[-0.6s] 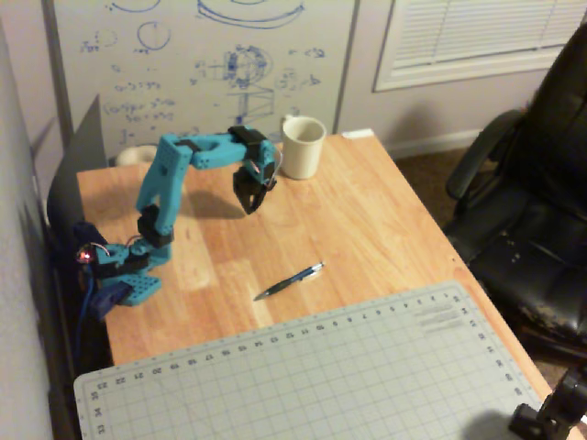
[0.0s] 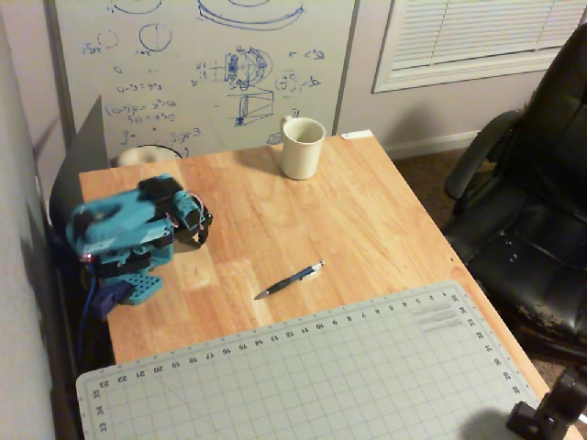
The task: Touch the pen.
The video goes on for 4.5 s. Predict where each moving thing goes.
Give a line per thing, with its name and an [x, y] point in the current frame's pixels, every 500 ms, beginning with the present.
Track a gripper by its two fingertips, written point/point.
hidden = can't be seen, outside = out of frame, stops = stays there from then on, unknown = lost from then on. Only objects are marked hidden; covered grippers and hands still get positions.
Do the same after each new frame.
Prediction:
black robot gripper: [198, 246]/[201, 246] [203, 239]/[206, 239] [208, 233]/[211, 232] [222, 228]/[225, 226] [272, 225]/[276, 222] [306, 242]/[311, 240] [306, 268]/[311, 267] [304, 272]/[307, 271] [304, 275]/[307, 274] [304, 277]/[307, 276]

